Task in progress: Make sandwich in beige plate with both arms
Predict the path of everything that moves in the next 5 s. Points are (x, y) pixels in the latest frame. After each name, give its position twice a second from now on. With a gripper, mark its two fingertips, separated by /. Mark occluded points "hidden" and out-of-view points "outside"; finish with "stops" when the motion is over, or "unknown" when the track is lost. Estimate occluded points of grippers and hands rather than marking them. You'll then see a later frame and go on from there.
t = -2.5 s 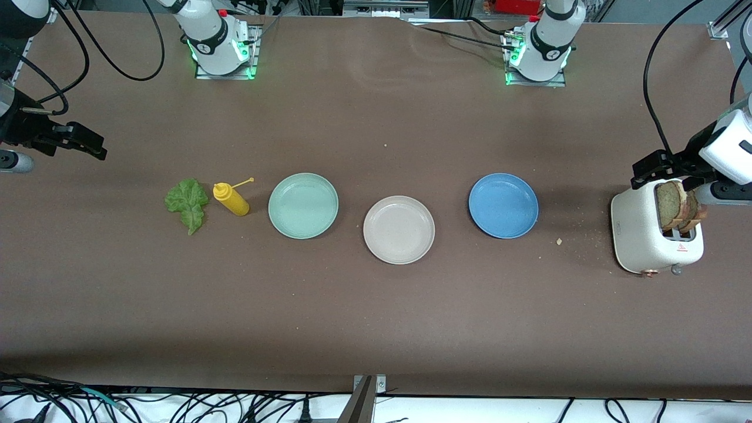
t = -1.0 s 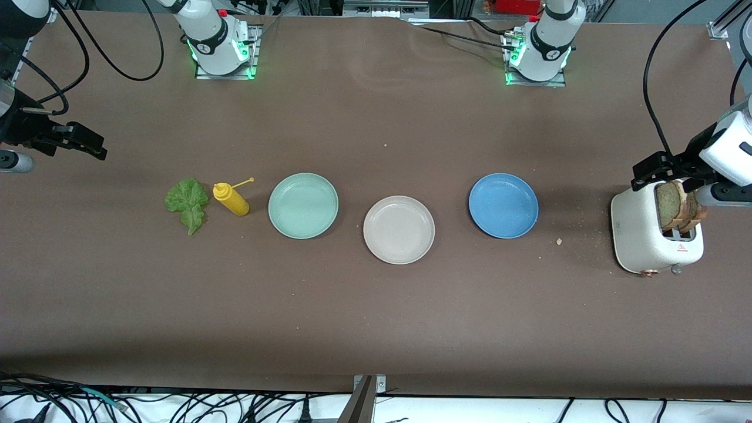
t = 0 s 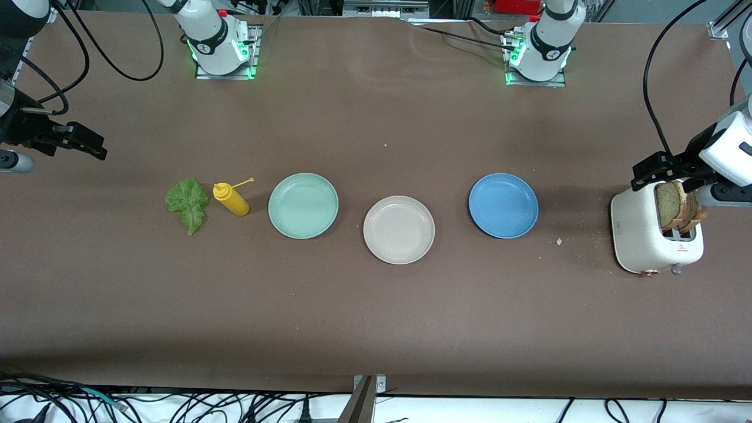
robot's left gripper: (634, 186)/(682, 188) (634, 186)/(681, 188) (634, 186)/(681, 188) (634, 187)/(681, 189) (633, 189)/(680, 190) (631, 190)/(678, 191) (652, 197)/(696, 199) (656, 208)/(696, 210) (654, 207)/(692, 210) (661, 205)/(699, 208) (653, 209)/(690, 212)
robot's right gripper: (56, 152)/(102, 156) (56, 152)/(102, 156) (56, 152)/(102, 156) (55, 152)/(101, 156) (55, 152)/(101, 156) (55, 152)/(101, 156) (55, 152)/(101, 156) (55, 152)/(101, 156) (55, 152)/(102, 156) (73, 153)/(119, 152) (81, 168)/(122, 149)

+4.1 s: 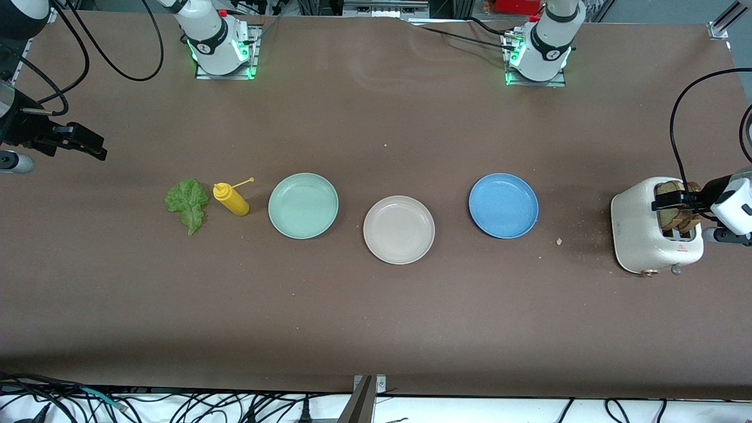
bread slice: (671, 206) (671, 206) (671, 206) (672, 206) (675, 207) (678, 208) (639, 208) (598, 208) (557, 208) (502, 209) (446, 210)
yellow mustard bottle: (231, 199) (231, 199) (231, 199) (231, 199) (231, 199) (231, 199) (232, 199) (232, 199) (233, 200) (223, 204) (214, 208)
robot's left gripper: (654, 206)/(692, 209) (660, 206)/(698, 209) (653, 209)/(689, 212) (658, 213)/(677, 215) (672, 213)/(676, 214) (689, 216)/(693, 217) (710, 207)/(714, 208) (650, 209)/(654, 211) (564, 211)/(567, 213) (482, 204)/(484, 204) (440, 214)/(441, 214)
robot's right gripper: (56, 152)/(103, 156) (74, 156)/(120, 152) (86, 172)/(124, 151) (107, 190)/(126, 157) (152, 200)/(158, 165) (194, 216)/(196, 184) (221, 218)/(221, 187) (234, 218)/(233, 187) (240, 208)/(239, 193) (235, 205)/(234, 197) (222, 207)/(222, 204)

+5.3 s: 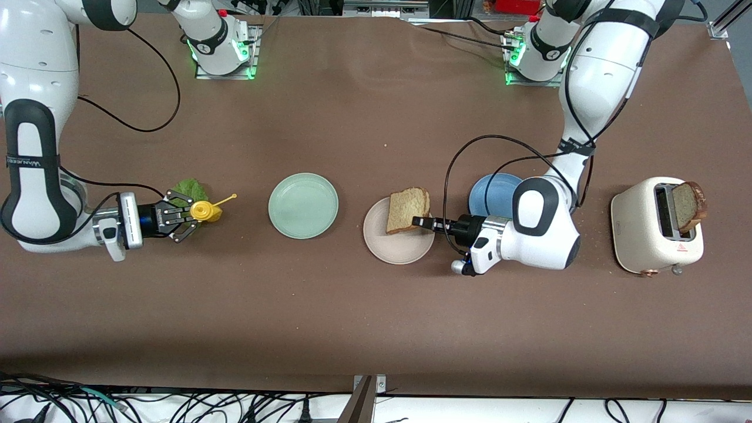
bread slice: (408, 210) (403, 213) (389, 213) (384, 219) (390, 220) stops
yellow mustard bottle: (207, 211) (202, 211) (218, 211) (223, 211) (230, 211) (253, 210) (284, 210) (318, 208) (329, 203) (338, 198) (322, 201)
robot's left gripper: (413, 219)/(415, 219) (408, 222)/(410, 222) (393, 222)/(395, 222) (394, 228)/(396, 228) (400, 234)/(416, 237) (425, 250)/(444, 252) (473, 259)/(497, 261) (536, 244)/(566, 246) (576, 227)/(611, 230) (603, 216)/(641, 220) (633, 200)/(678, 202)
robot's right gripper: (215, 212)/(215, 209) (210, 211)/(209, 208) (226, 211)/(226, 208) (231, 211)/(231, 208) (232, 211)/(232, 208) (256, 210)/(255, 207) (284, 208)/(284, 205) (303, 217)/(304, 214) (319, 214)/(319, 211) (341, 204)/(342, 201) (330, 209)/(331, 206)

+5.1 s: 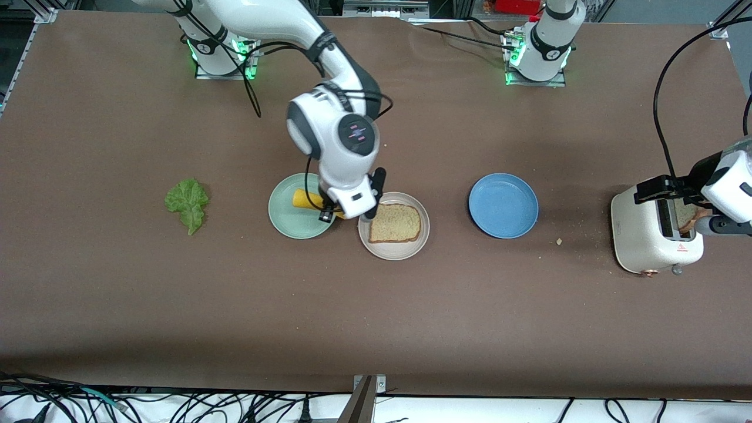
yellow mustard bottle: (317, 202) (300, 204) (283, 207) (267, 199) (251, 191) (244, 189) stops
robot's right gripper: (326, 210)/(327, 207) (311, 202)/(311, 199) (290, 207)/(290, 204) (261, 197)/(260, 194) (255, 186)/(253, 184) (252, 187)/(251, 185) (252, 195)/(246, 180) (218, 217)/(210, 188) (184, 226)/(179, 192) (172, 217)/(172, 186) (145, 207)/(156, 178)

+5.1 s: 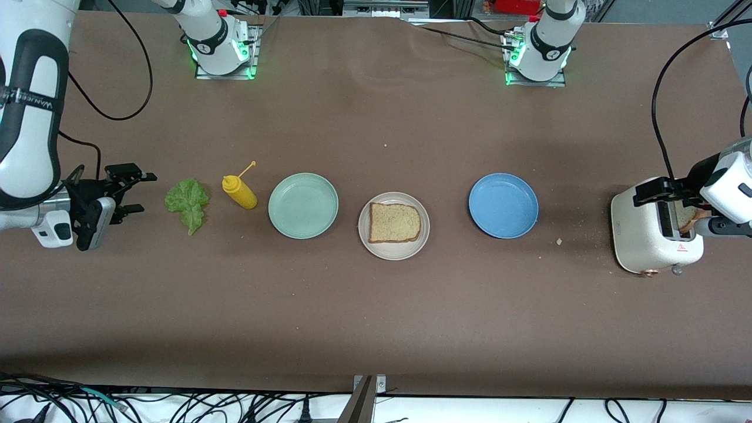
green lettuce leaf: (187, 204) (187, 204) (187, 204) (190, 203) (193, 202) (195, 202) (195, 205) (191, 209) (181, 203) (206, 194) (289, 193)
robot's left gripper: (636, 201)/(681, 202) (635, 202)/(679, 203) (633, 203)/(677, 204) (632, 204)/(676, 205) (631, 204)/(675, 205) (631, 204)/(675, 205) (631, 204)/(675, 205) (632, 205)/(676, 206) (647, 209)/(692, 208) (659, 210)/(705, 208) (679, 209)/(725, 205)
robot's right gripper: (141, 206)/(154, 177) (121, 199)/(145, 177) (119, 217)/(148, 195) (144, 218)/(171, 199) (162, 212)/(188, 197) (180, 206)/(189, 200) (183, 206)/(184, 206) (176, 212)/(177, 211) (158, 207)/(159, 207) (187, 195)/(188, 195) (272, 191)/(273, 191)

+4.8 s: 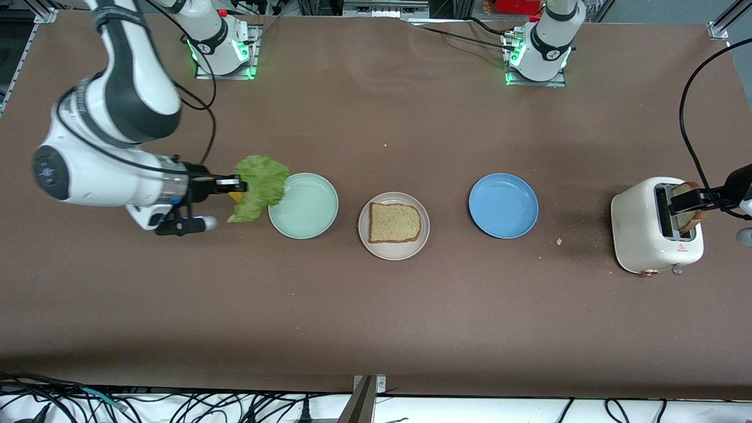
bread slice: (689, 207) (689, 207) (689, 207) (689, 207) (689, 207) (689, 207) (693, 207) (704, 209) (711, 210) (654, 206) (535, 205)
green lettuce leaf: (259, 187) (343, 204) (382, 218) (396, 220) stops
robot's left gripper: (671, 210)/(718, 206) (693, 208)/(743, 203) (704, 211)/outside (697, 219)/(742, 215) (691, 216)/(734, 212) (682, 213)/(718, 211) (695, 210)/(701, 210) (717, 211)/(721, 211) (729, 209)/(734, 209) (667, 205)/(670, 206) (544, 207)/(547, 207)
robot's right gripper: (242, 187)/(244, 187) (334, 205)/(335, 205) (380, 218)/(381, 218) (387, 216)/(390, 217) (375, 209)/(398, 211) (326, 189)/(357, 193) (243, 186)/(276, 193) (168, 183)/(202, 185) (96, 163)/(138, 167) (52, 144)/(96, 152) (46, 140)/(93, 146)

